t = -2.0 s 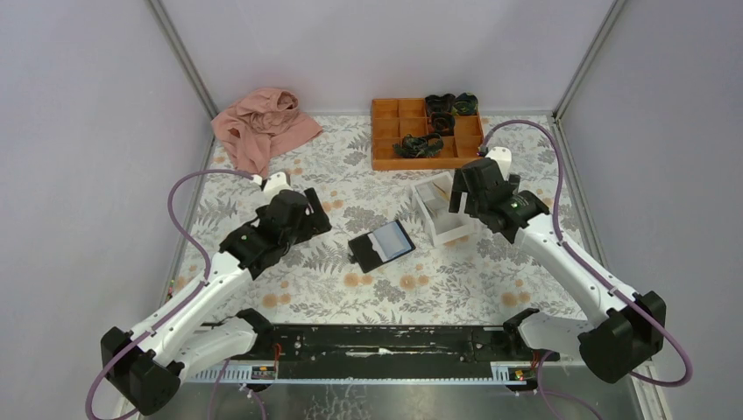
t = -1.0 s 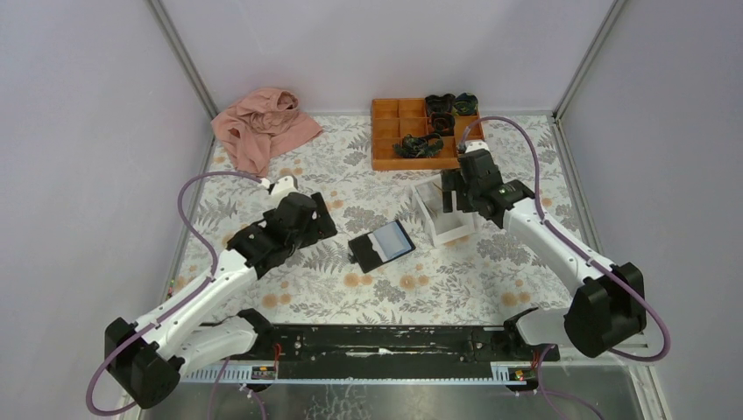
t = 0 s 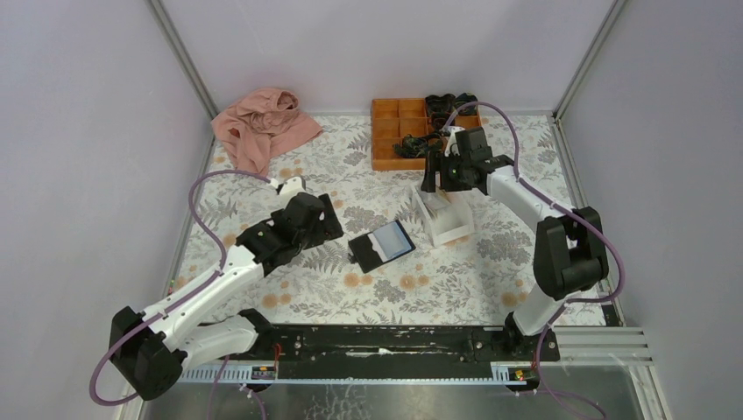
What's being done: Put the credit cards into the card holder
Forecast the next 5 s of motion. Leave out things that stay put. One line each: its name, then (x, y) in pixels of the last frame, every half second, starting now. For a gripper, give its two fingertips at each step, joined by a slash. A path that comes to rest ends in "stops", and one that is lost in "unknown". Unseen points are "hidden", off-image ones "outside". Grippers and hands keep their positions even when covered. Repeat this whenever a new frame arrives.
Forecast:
white plastic tray: (442, 210) (442, 210) (440, 211) (440, 211) (440, 211) (440, 211) (439, 212) (428, 213) stops
robot's right gripper: (423, 188)/(445, 186) (422, 191)/(440, 191) (425, 189)/(435, 189) (426, 187)/(431, 187) (436, 191)/(437, 191) (433, 191)/(444, 190) (426, 195)/(437, 195) (425, 196)/(428, 197) (426, 193)/(428, 193) (436, 194)/(437, 194) (439, 196)/(439, 196)

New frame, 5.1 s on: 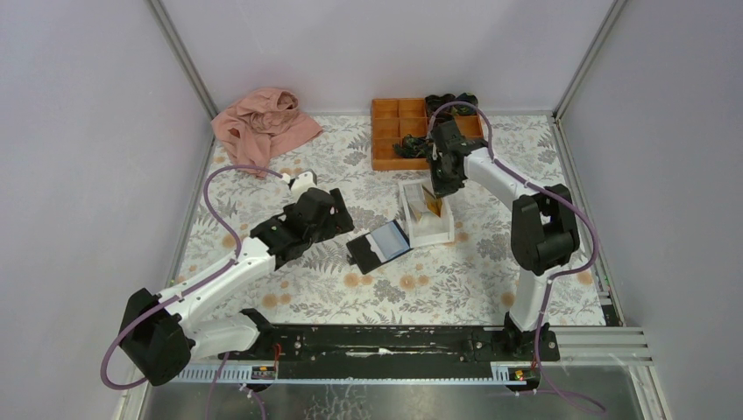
gold credit card: (433, 202) (439, 200) (422, 185) (395, 219) (382, 214) (374, 213) (370, 214) (368, 215) (363, 213) (370, 220) (370, 229)
robot's left gripper: (320, 228)/(350, 218) (324, 228)/(352, 217) (322, 240)/(348, 226) (343, 251)/(357, 236) (362, 235)/(367, 225) (364, 229)/(366, 222) (365, 223)/(366, 218) (362, 215)/(362, 215) (352, 212)/(352, 212) (364, 221)/(364, 221) (364, 230)/(364, 230)
robot's right gripper: (439, 196)/(439, 196) (447, 189)/(447, 189) (421, 174)/(421, 174) (396, 210)/(396, 210) (384, 203)/(384, 203) (382, 208)/(382, 208) (378, 209)/(378, 209) (377, 210)/(377, 210) (387, 208)/(392, 213) (394, 202)/(395, 202) (415, 201)/(422, 200)

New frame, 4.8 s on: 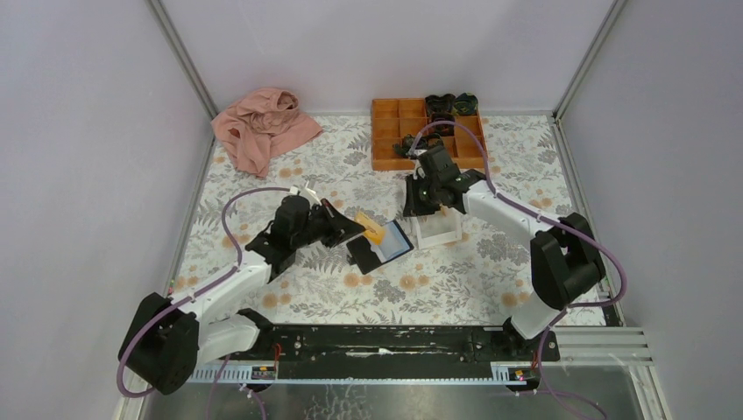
gold credit card: (370, 229) (370, 231) (371, 232) (374, 233) (377, 235) (378, 236) (381, 238) (390, 236) (400, 233) stops
white plastic tray: (432, 213) (432, 213) (432, 213) (441, 209) (452, 204) (466, 198) (471, 196) stops
robot's left gripper: (364, 226)/(364, 226) (365, 230)/(365, 230) (365, 230)/(365, 230) (367, 231)/(367, 231) (369, 233)/(369, 233) (372, 233)/(372, 233) (373, 234)/(373, 234) (384, 231)/(384, 231) (392, 227)/(392, 227) (395, 223)/(395, 223) (398, 226)/(398, 226)
robot's right gripper: (405, 213)/(406, 213) (439, 192)/(441, 192) (440, 204)/(440, 204) (446, 197)/(446, 197) (468, 185)/(468, 185) (480, 179)/(480, 179) (470, 167)/(477, 167) (425, 199)/(433, 200) (411, 220)/(415, 222) (410, 224)/(413, 225) (409, 229)/(409, 229)

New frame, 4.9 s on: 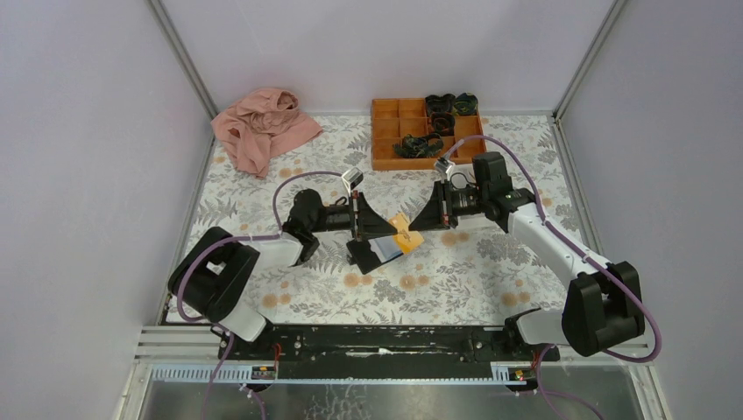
gold credit card: (405, 232) (403, 234) (401, 235) (405, 231) (401, 232) (397, 235) (388, 241) (380, 245) (375, 249) stops
robot's left gripper: (398, 226)/(398, 226) (385, 229)/(390, 219) (366, 241)/(369, 238) (364, 251)/(364, 251) (360, 256)/(360, 256) (357, 266)/(357, 266) (358, 265)/(358, 265) (360, 263)/(360, 263) (359, 262)/(359, 262) (355, 257)/(355, 257) (359, 249)/(359, 249)
robot's right gripper: (409, 228)/(409, 228) (410, 229)/(410, 229) (406, 233)/(406, 233) (409, 225)/(409, 225) (404, 228)/(404, 228) (400, 229)/(400, 229) (390, 235)/(390, 235) (383, 240)/(383, 240) (377, 246)/(377, 246) stops

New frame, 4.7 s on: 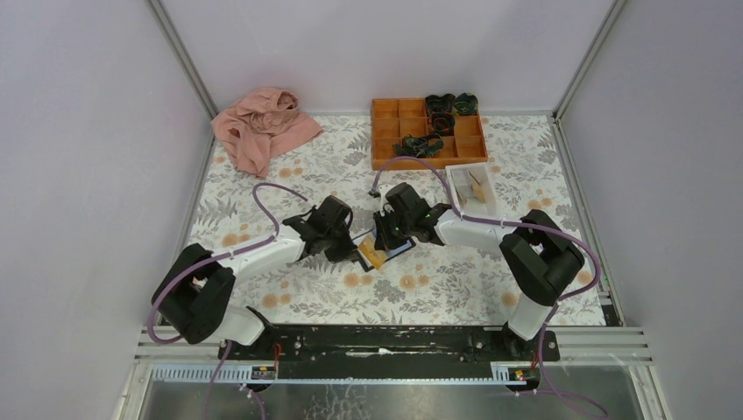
gold credit card: (371, 252) (373, 252) (375, 252) (386, 252) (387, 241) stops
robot's right gripper: (377, 247)/(377, 247) (378, 247)/(378, 247) (380, 247)/(380, 247) (389, 248)/(389, 248) (398, 229)/(398, 229) (388, 232)/(388, 232) stops

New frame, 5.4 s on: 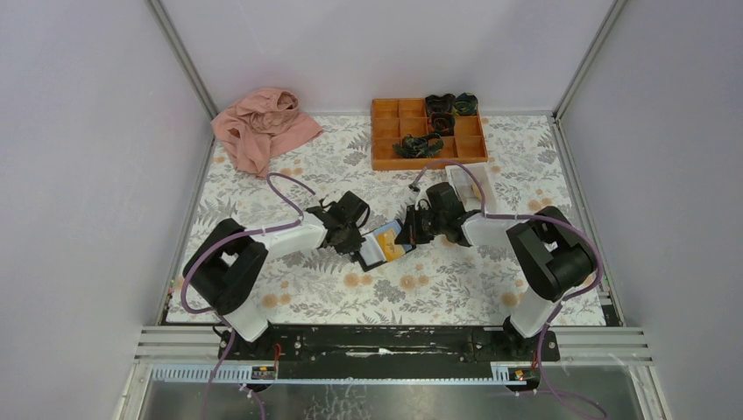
gold credit card: (390, 244) (388, 243) (385, 242) (382, 244) (377, 247) (391, 235) (405, 222) (407, 225) (407, 226) stops
robot's right gripper: (397, 241)/(397, 241) (392, 240)/(392, 240) (391, 238)/(391, 238) (390, 239)/(390, 239) (383, 244)/(383, 244) (391, 232)/(391, 232) (408, 218)/(408, 218) (411, 222)/(411, 222) (411, 221)/(411, 221) (412, 228)/(412, 228) (407, 229)/(407, 229)

